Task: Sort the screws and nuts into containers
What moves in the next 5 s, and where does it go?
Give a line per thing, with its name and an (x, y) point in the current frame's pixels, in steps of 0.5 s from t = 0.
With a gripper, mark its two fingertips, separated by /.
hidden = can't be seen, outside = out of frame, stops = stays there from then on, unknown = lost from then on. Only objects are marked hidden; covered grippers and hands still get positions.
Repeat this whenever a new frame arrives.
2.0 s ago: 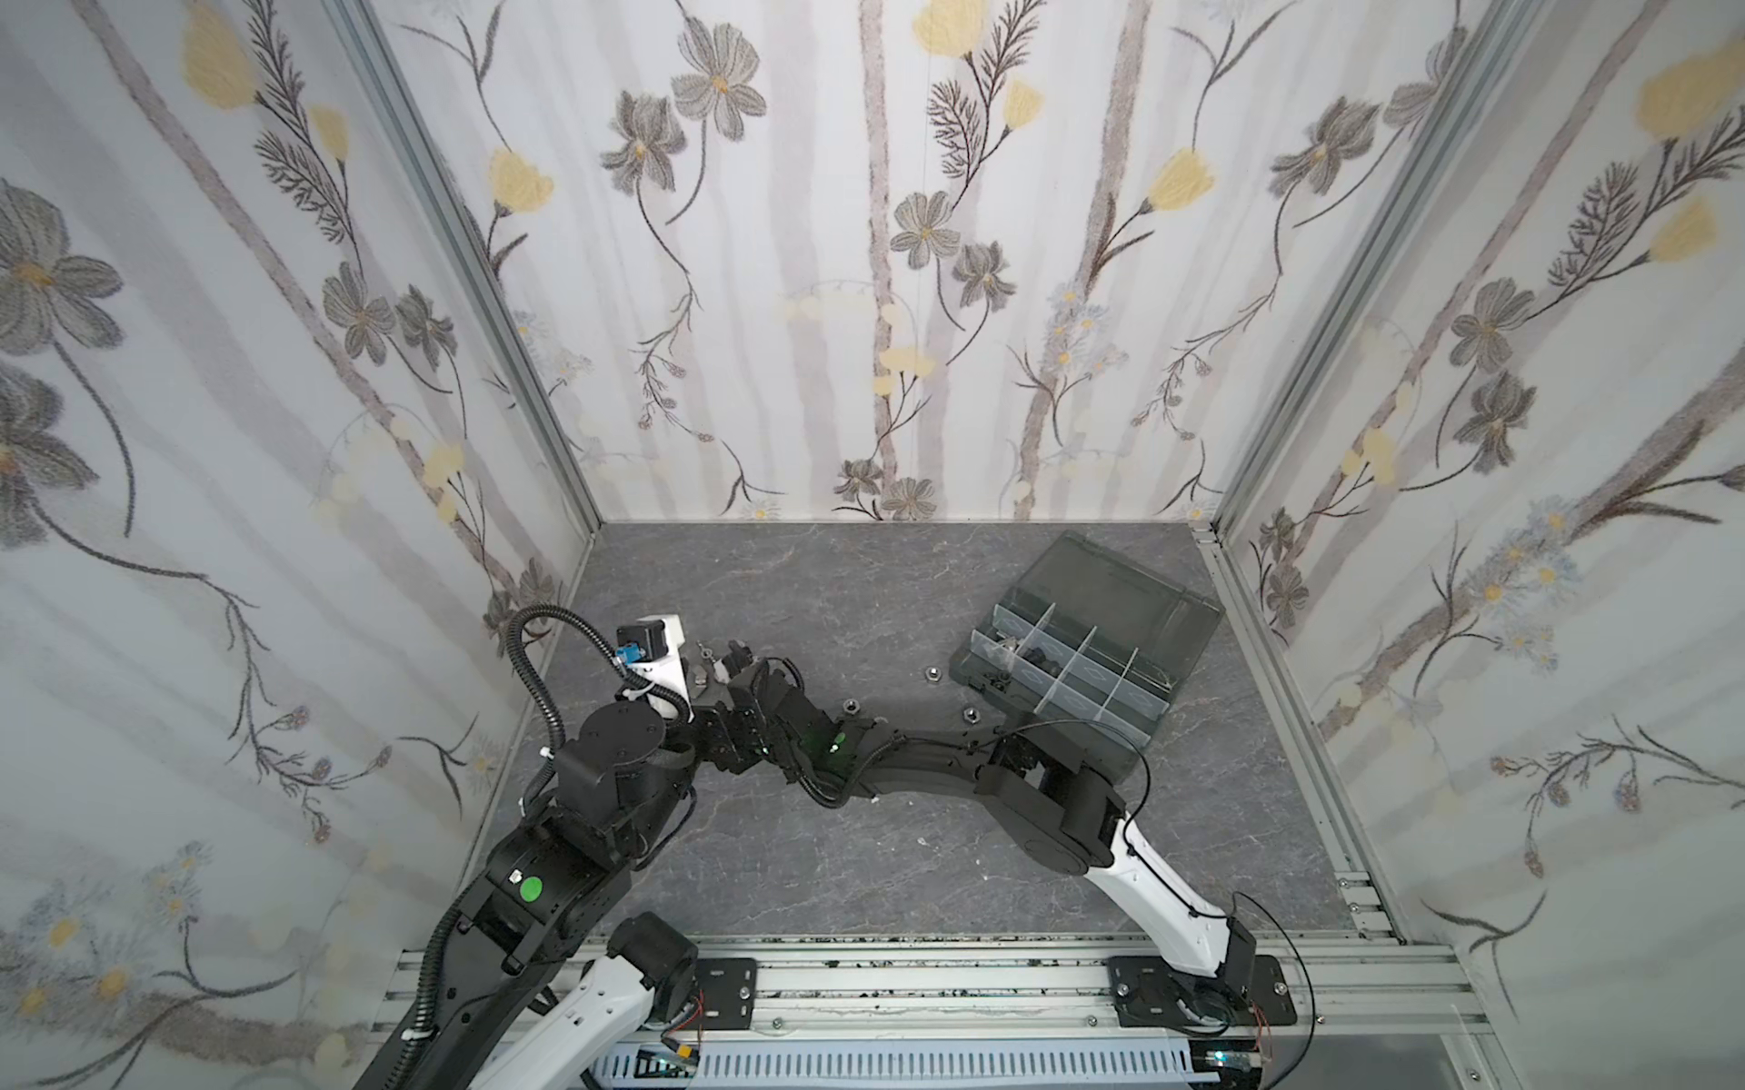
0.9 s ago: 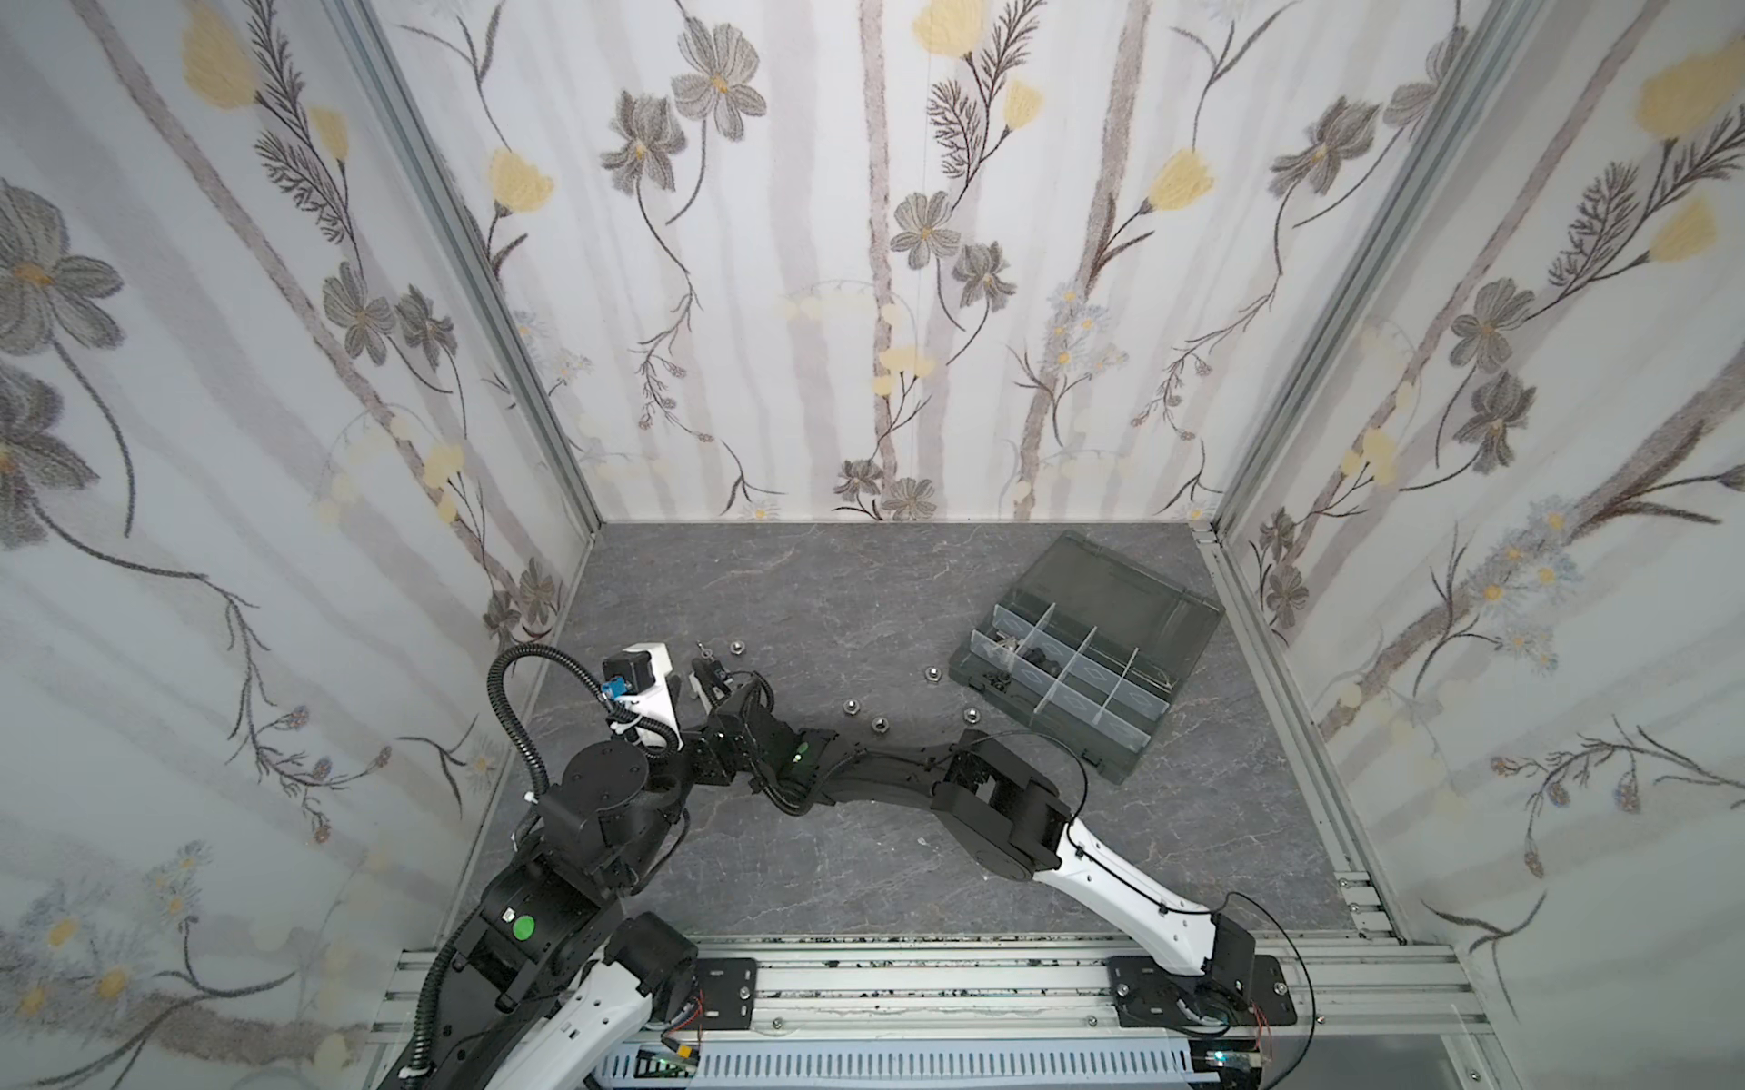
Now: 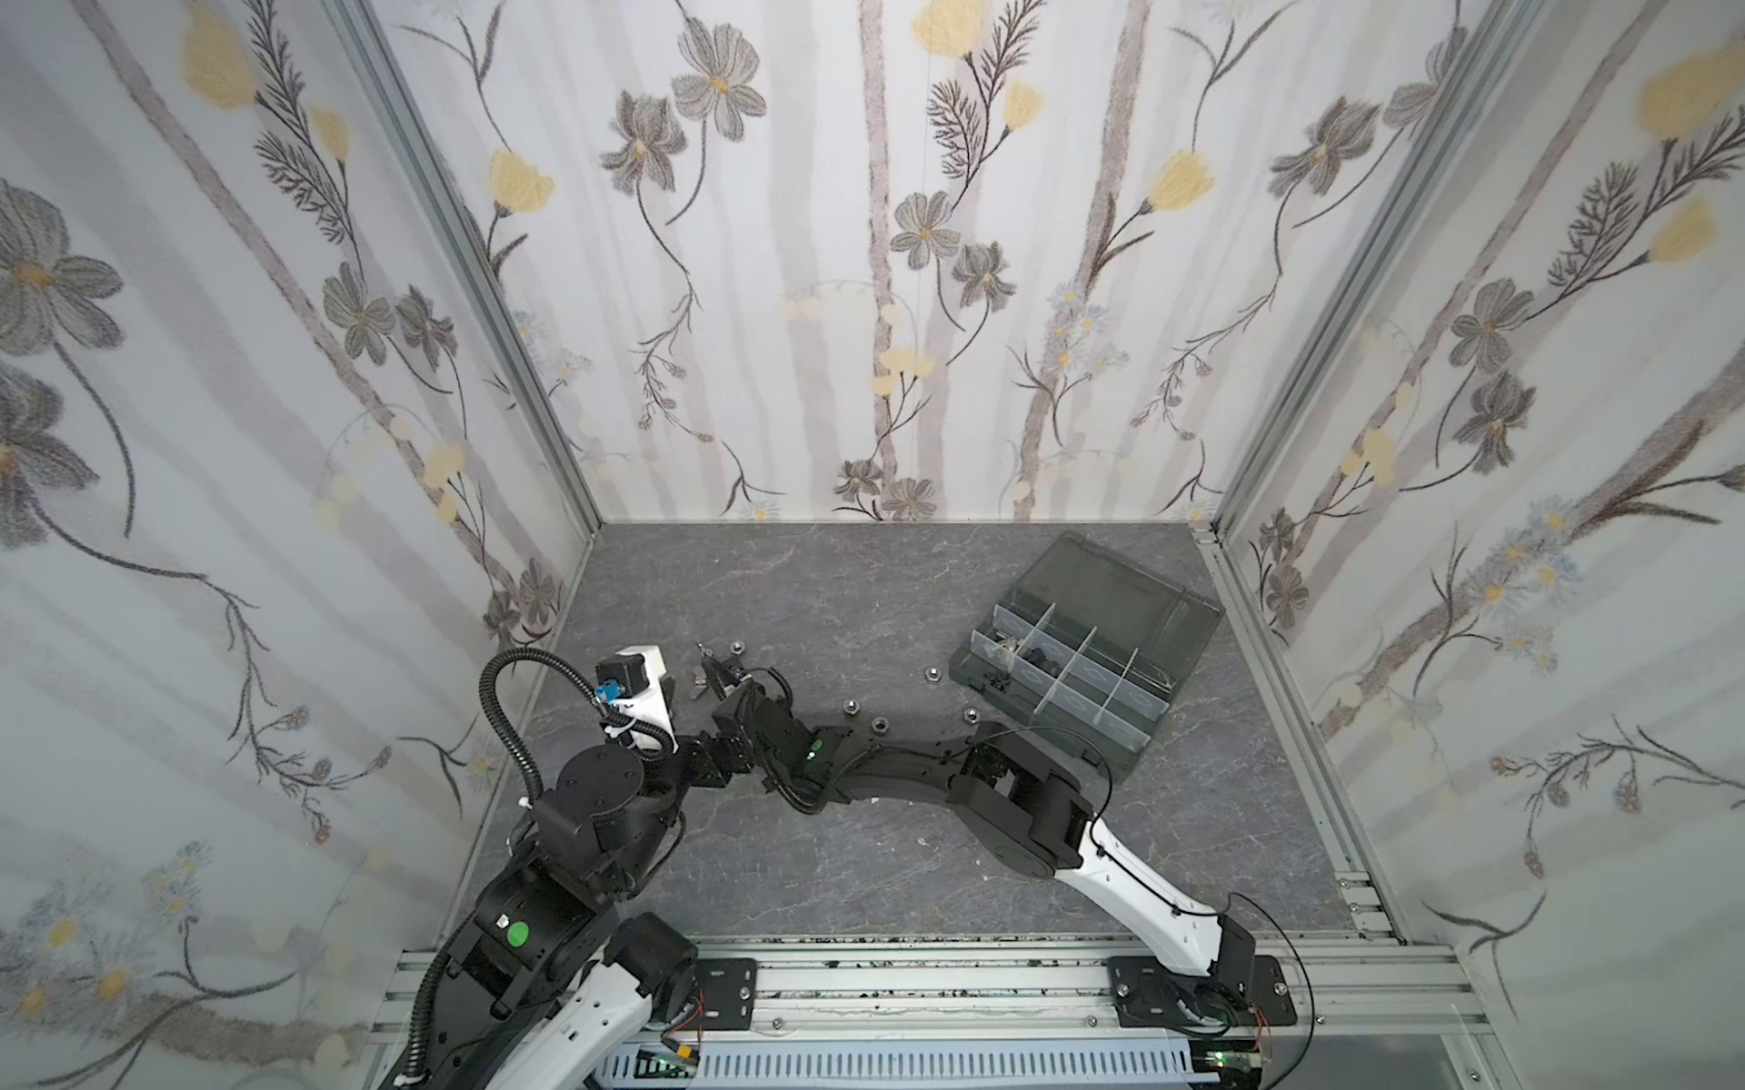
robot's left gripper: (678, 681)/(753, 684) (680, 682)/(755, 685) (681, 683)/(756, 686) (681, 683)/(755, 686) (690, 681)/(763, 683) (727, 687)/(797, 689) (766, 688)/(831, 689) (786, 694)/(848, 694) (786, 696)/(850, 696) (762, 682)/(830, 677) (701, 702)/(757, 684)
robot's right gripper: (723, 715)/(738, 706) (709, 721)/(733, 707) (716, 719)/(728, 712) (729, 725)/(736, 720) (760, 708)/(768, 703) (829, 688)/(838, 684) (912, 667)/(921, 665) (969, 648)/(977, 648) (981, 653)/(990, 654) (983, 648)/(1003, 649) (1003, 662)/(1023, 663)

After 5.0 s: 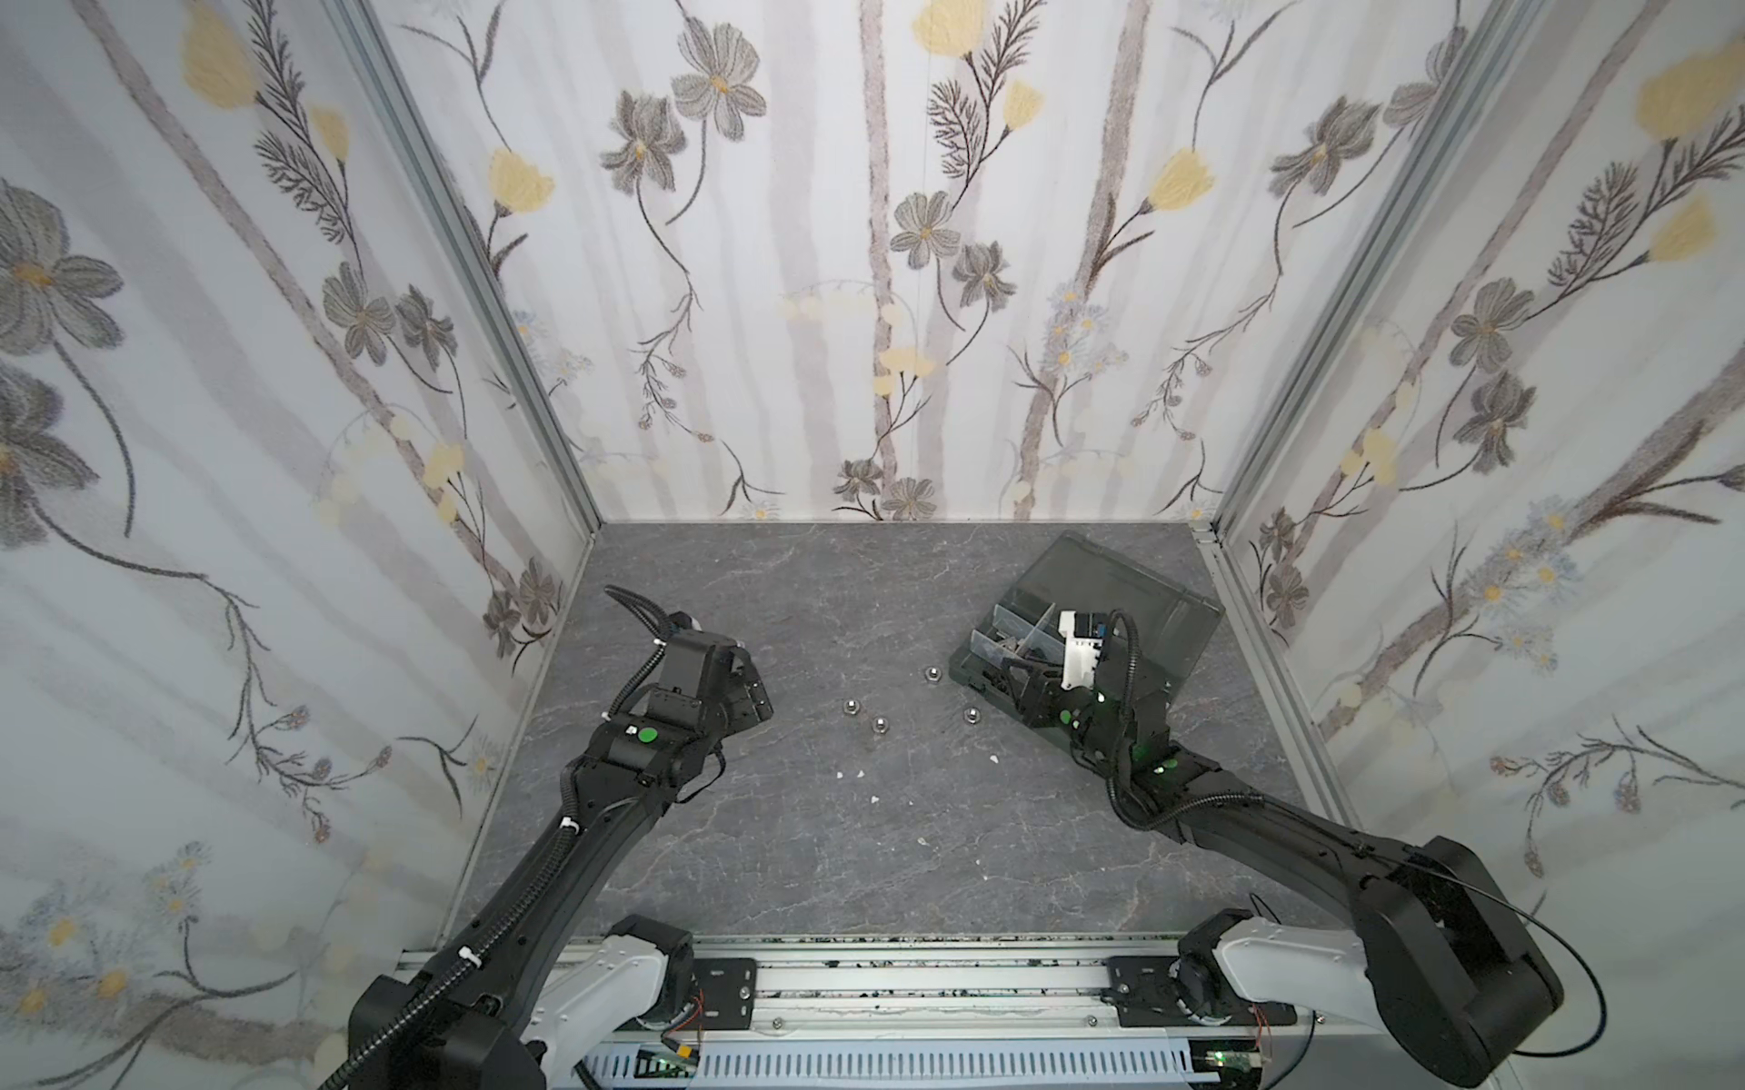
robot's left gripper: (701, 702)/(757, 684) (667, 728)/(708, 709) (676, 738)/(698, 727) (674, 738)/(698, 728) (668, 738)/(693, 727) (670, 742)/(696, 731) (679, 743)/(702, 734) (680, 749)/(702, 739) (684, 749)/(697, 743) (708, 729)/(717, 725) (785, 674)/(794, 672)

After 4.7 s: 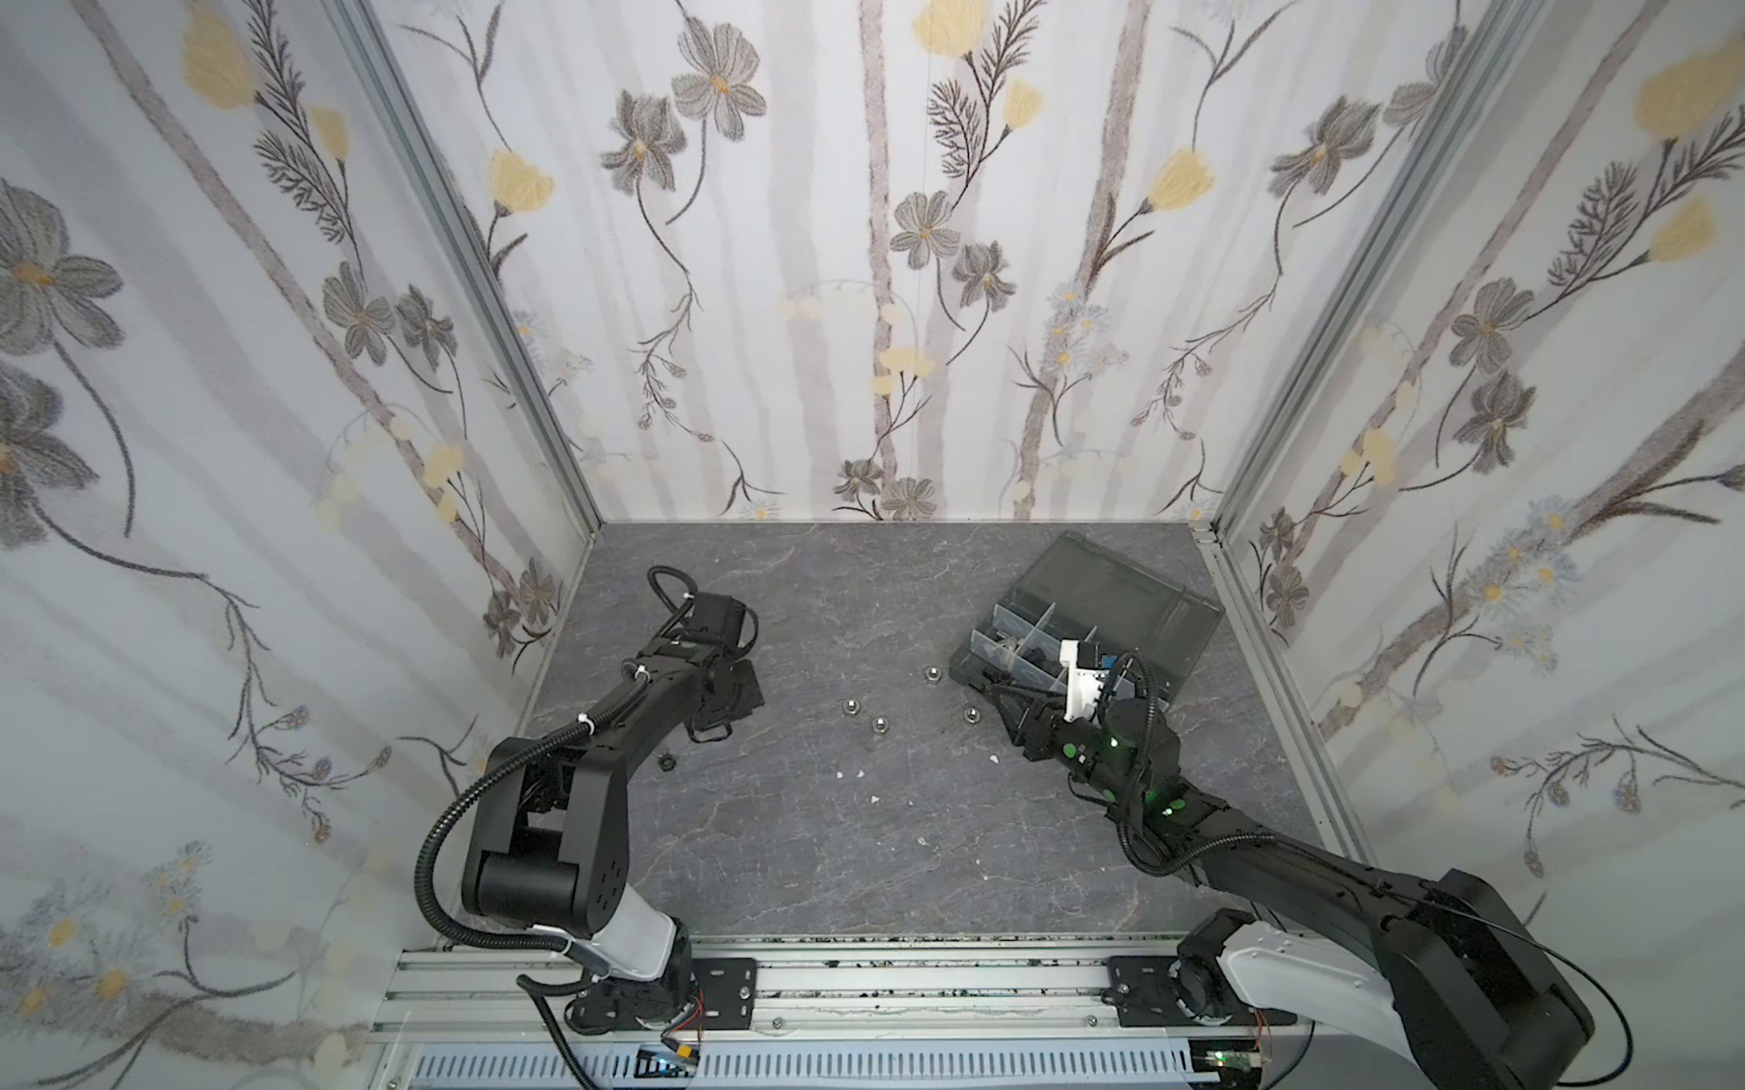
robot's left gripper: (731, 707)/(740, 704) (825, 661)/(834, 660) (913, 642)/(923, 642) (967, 642)/(976, 643) (978, 656)/(991, 657) (977, 642)/(1002, 645) (914, 605)/(953, 608) (825, 585)/(875, 585) (762, 609)/(817, 609) (747, 613)/(803, 612) (739, 620)/(795, 618)
robot's right gripper: (993, 690)/(1011, 689) (1003, 688)/(1030, 689) (1039, 686)/(1082, 694) (1055, 682)/(1099, 694) (1057, 681)/(1100, 694) (1054, 681)/(1094, 690) (975, 689)/(1015, 686) (841, 727)/(882, 712) (739, 751)/(779, 725) (688, 768)/(723, 736) (666, 781)/(695, 748)

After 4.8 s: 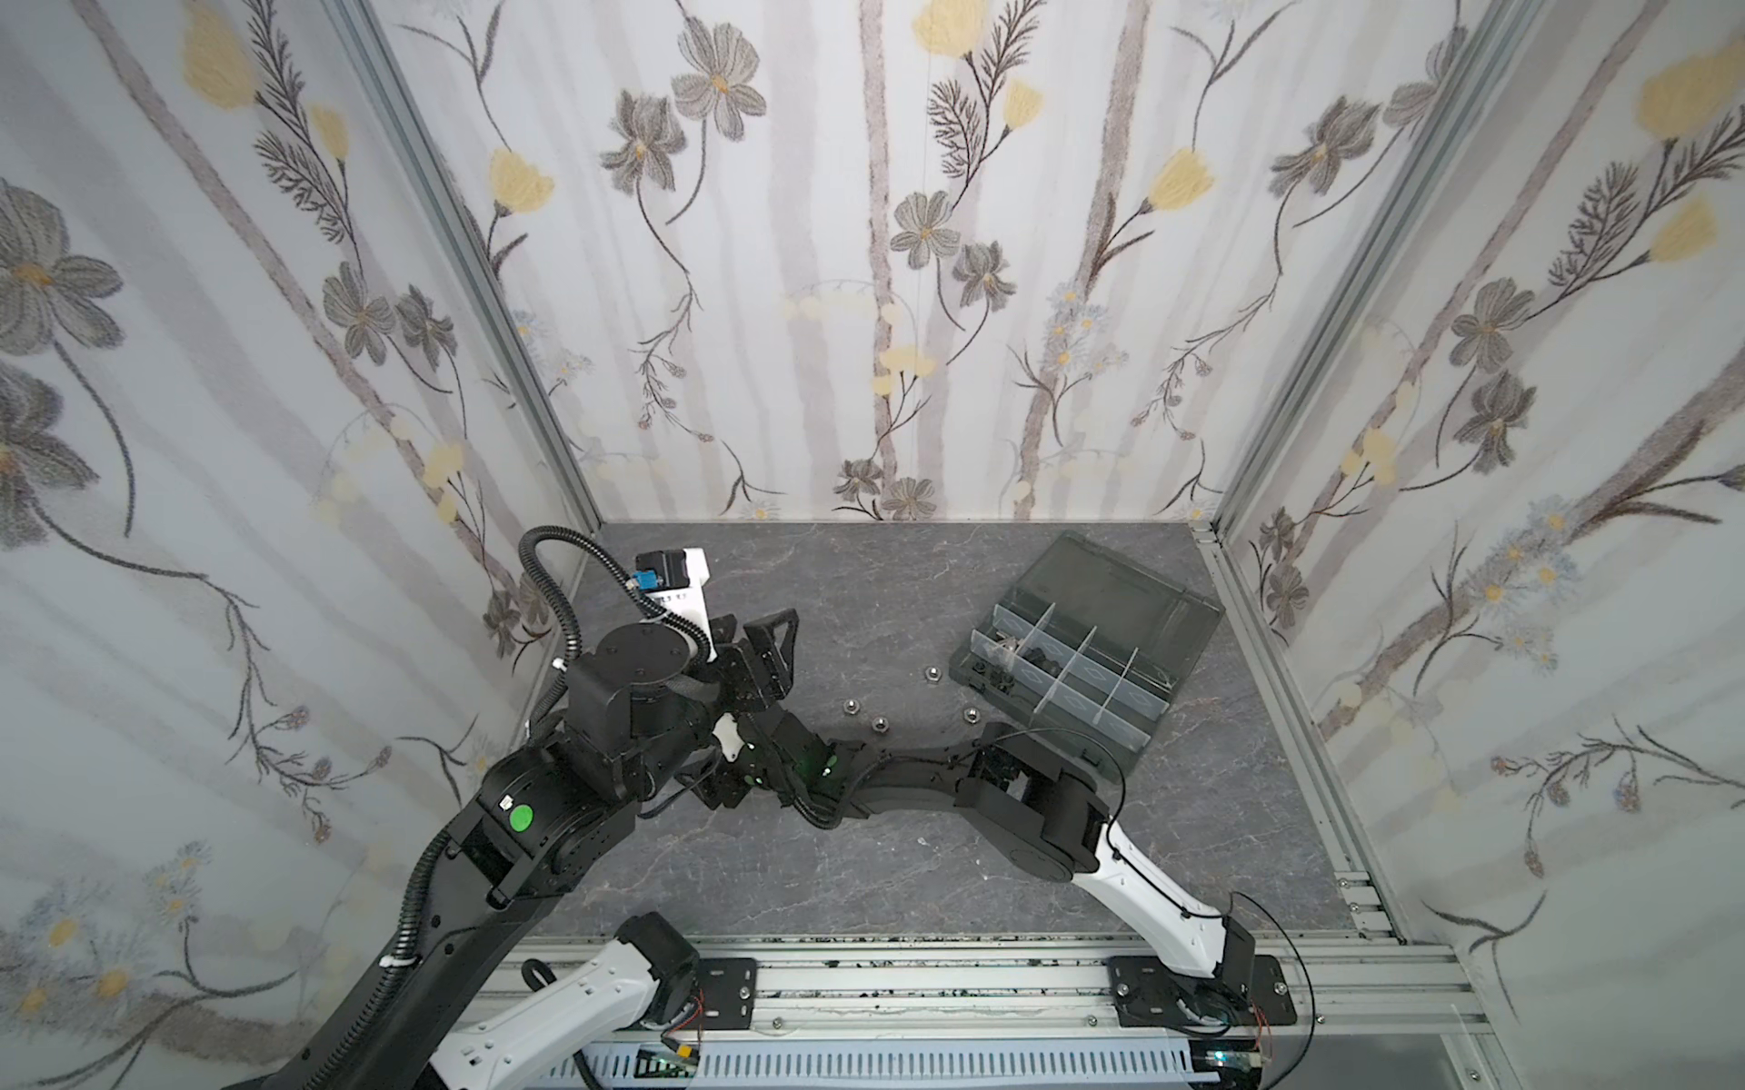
robot's left gripper: (740, 619)/(796, 617) (740, 620)/(796, 618) (738, 623)/(794, 621) (738, 627)/(795, 625) (736, 634)/(793, 632) (744, 657)/(801, 654) (773, 683)/(826, 681) (789, 699)/(840, 696) (792, 707)/(843, 704) (794, 716)/(846, 714) (799, 723)/(846, 721)
robot's right gripper: (673, 775)/(704, 742) (657, 785)/(684, 751) (652, 768)/(672, 745) (666, 753)/(671, 747) (707, 757)/(713, 750) (765, 749)/(772, 742) (866, 721)/(874, 717) (939, 682)/(946, 680) (982, 658)/(989, 657) (989, 662)/(997, 662) (988, 656)/(1013, 657)

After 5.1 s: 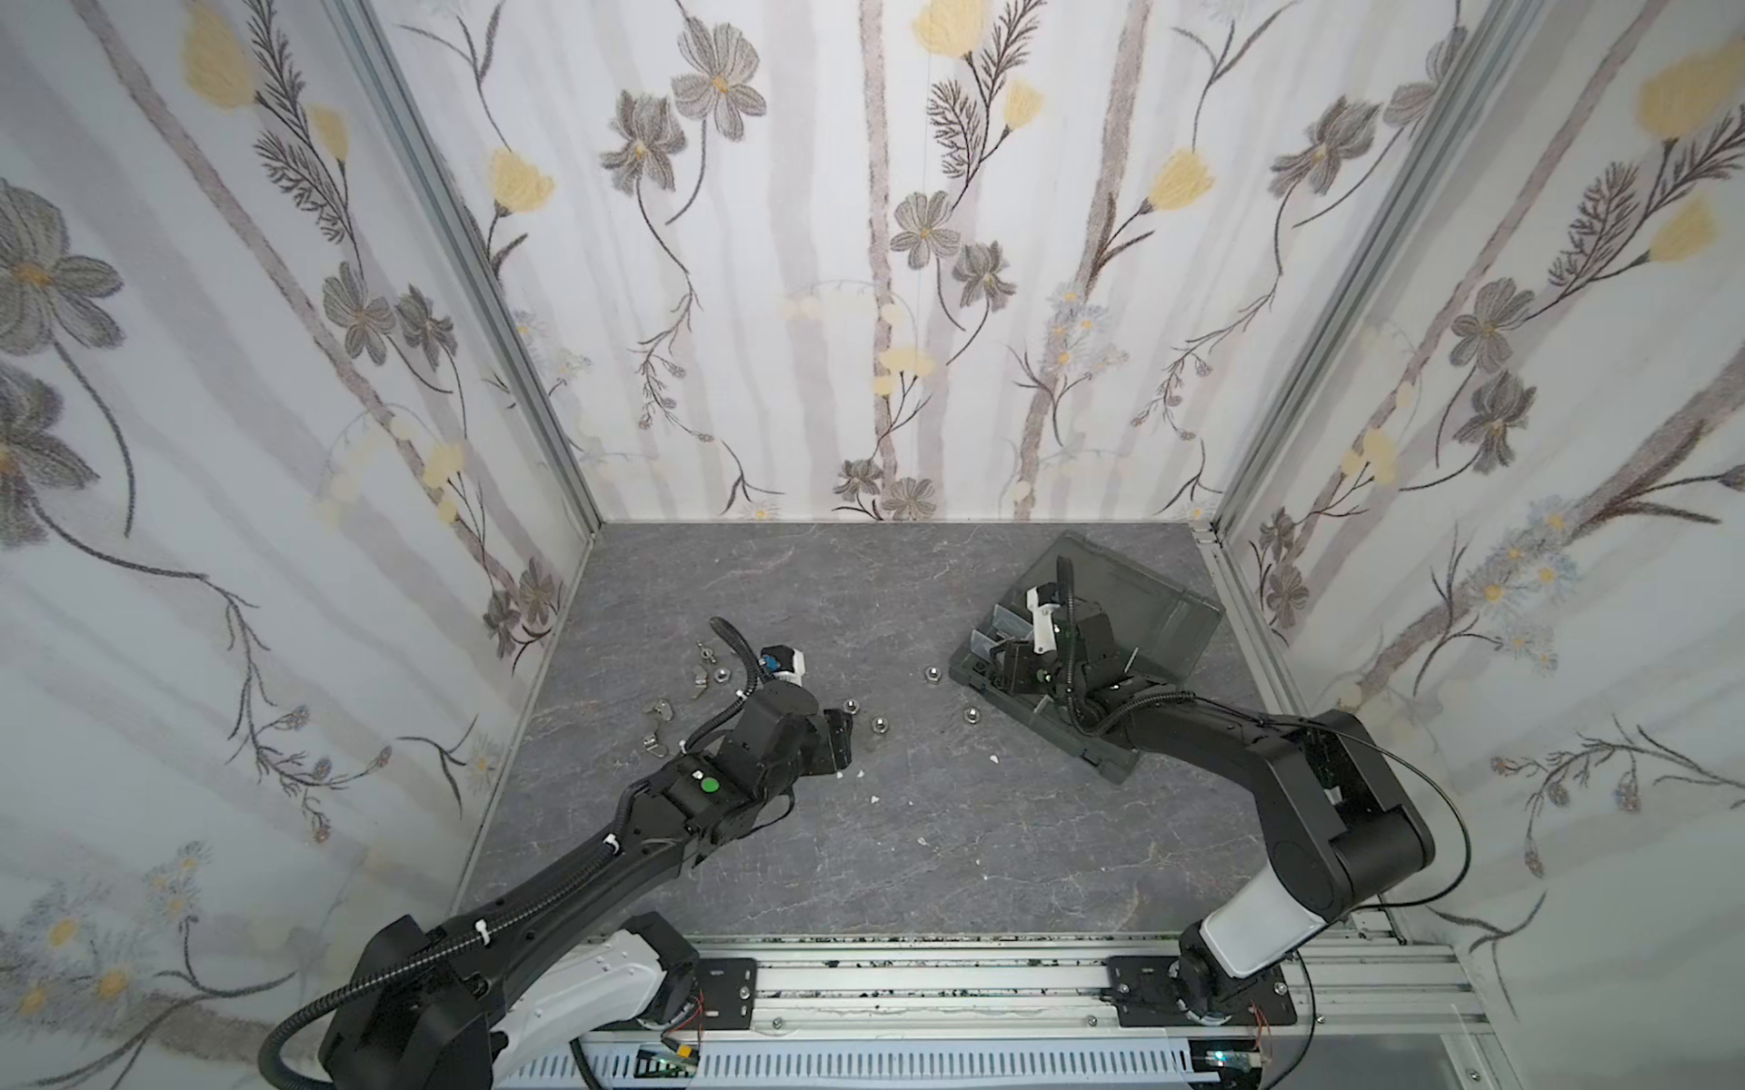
robot's left gripper: (803, 722)/(849, 720) (806, 718)/(849, 717) (812, 718)/(858, 717) (824, 707)/(867, 708) (831, 709)/(863, 712) (834, 709)/(857, 710) (842, 703)/(856, 704) (860, 699)/(871, 701) (922, 678)/(934, 680) (990, 675)/(1002, 678) (1039, 680)/(1051, 683)
robot's right gripper: (991, 652)/(1018, 652) (1020, 656)/(1054, 656) (1032, 667)/(1070, 666) (1033, 675)/(1071, 672) (1034, 674)/(1072, 671) (1037, 674)/(1074, 671) (1037, 674)/(1075, 671) (1036, 677)/(1078, 674) (1042, 676)/(1090, 677) (1100, 668)/(1141, 690) (1112, 666)/(1151, 691)

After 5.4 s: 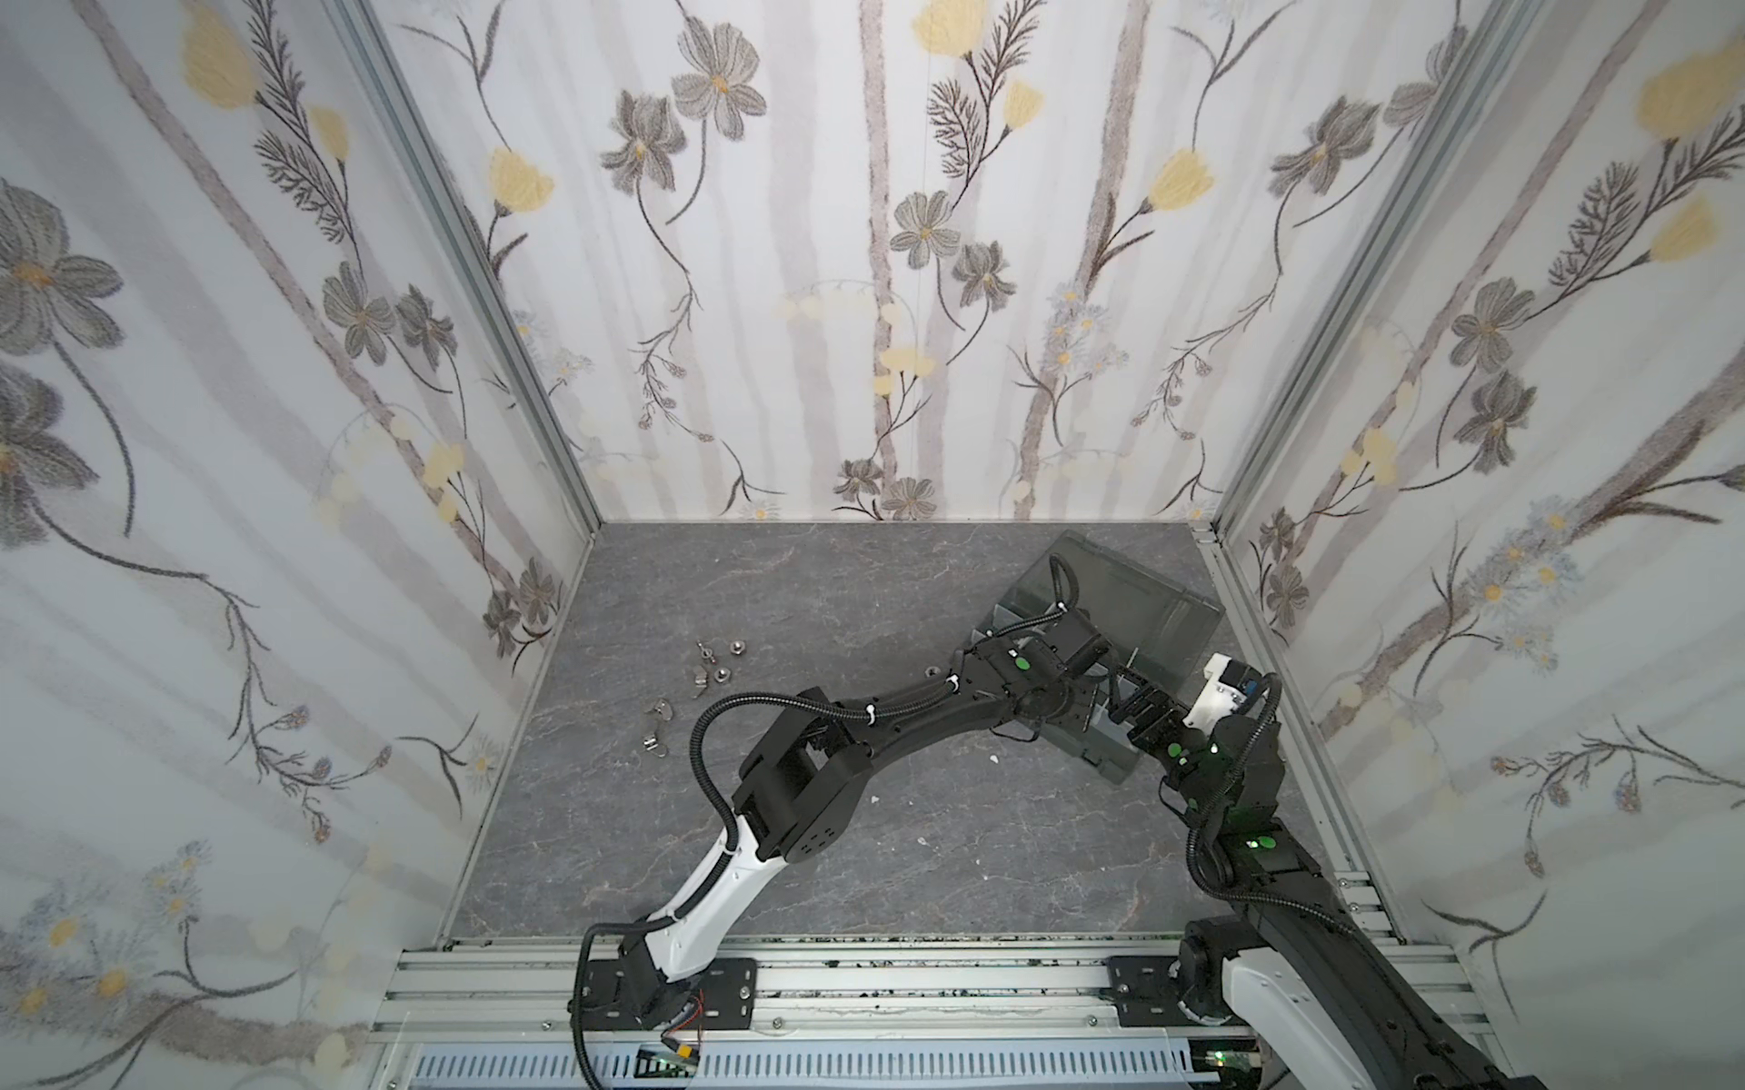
robot's left gripper: (1068, 699)/(1078, 703) (1057, 691)/(1088, 703) (984, 645)/(1027, 657) (861, 637)/(915, 644) (795, 652)/(851, 654) (768, 669)/(827, 672) (761, 676)/(826, 679) (753, 676)/(826, 681) (752, 676)/(825, 681) (751, 677)/(824, 681) (765, 677)/(836, 682)
robot's right gripper: (1114, 667)/(1154, 693) (1118, 664)/(1159, 686) (1083, 655)/(1128, 668) (981, 669)/(1029, 666) (906, 683)/(952, 672) (870, 705)/(908, 692) (862, 719)/(889, 709) (863, 725)/(888, 715) (869, 727)/(888, 719) (880, 721)/(889, 717) (900, 696)/(909, 693)

